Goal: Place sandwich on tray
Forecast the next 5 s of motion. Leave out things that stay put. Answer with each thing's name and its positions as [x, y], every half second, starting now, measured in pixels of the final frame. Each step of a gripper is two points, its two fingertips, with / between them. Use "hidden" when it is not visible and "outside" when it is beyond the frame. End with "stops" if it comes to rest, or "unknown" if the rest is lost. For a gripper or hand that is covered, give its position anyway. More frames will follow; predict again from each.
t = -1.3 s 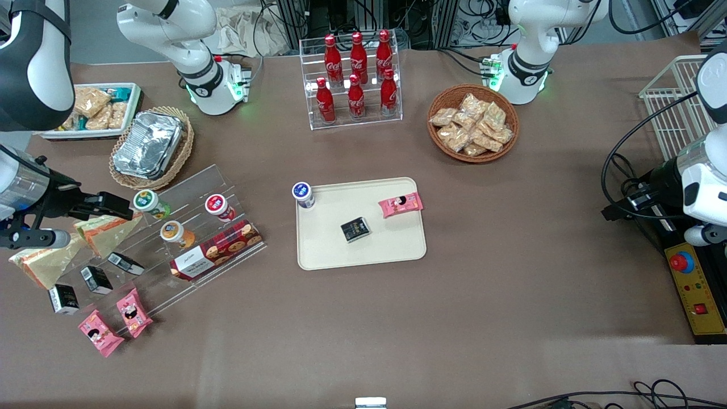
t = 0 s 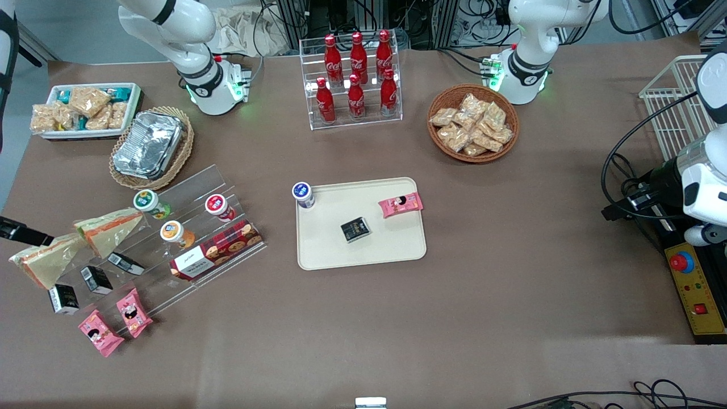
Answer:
wrapped triangular sandwich: [49, 259] [49, 259] [49, 259] [49, 259] [49, 259] [51, 258] [50, 252] [47, 226] [106, 204] [198, 193] [277, 200]
gripper: [16, 228]/[51, 241] [6, 241]/[37, 257] [3, 247]/[29, 265] [19, 256]/[44, 274] [26, 255]/[49, 271] [37, 259]/[48, 265] [38, 254]/[44, 258] [23, 230]/[30, 233] [77, 203]/[84, 209] [186, 193]/[190, 201] [265, 201]/[269, 209]

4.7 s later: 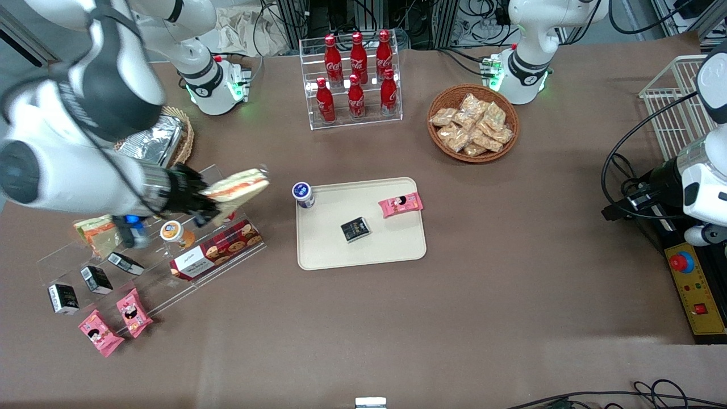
wrapped triangular sandwich: [234, 191] [299, 206] [334, 229] [352, 243] [351, 249] stops
gripper: [218, 195]/[222, 203] [285, 208]/[287, 216] [335, 234]/[337, 241] [340, 242]/[342, 249] [342, 248]/[343, 255] [342, 248]/[343, 255] [341, 243]/[345, 265] [341, 242]/[347, 271] [340, 232]/[347, 262] [315, 210]/[334, 238] [227, 218]/[258, 235]

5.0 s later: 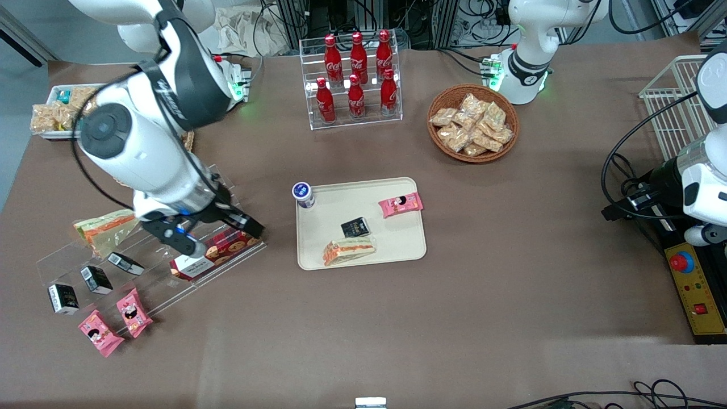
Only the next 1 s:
gripper: [230, 218]/[260, 235] [146, 216]/[184, 221] [89, 228]/[131, 226]

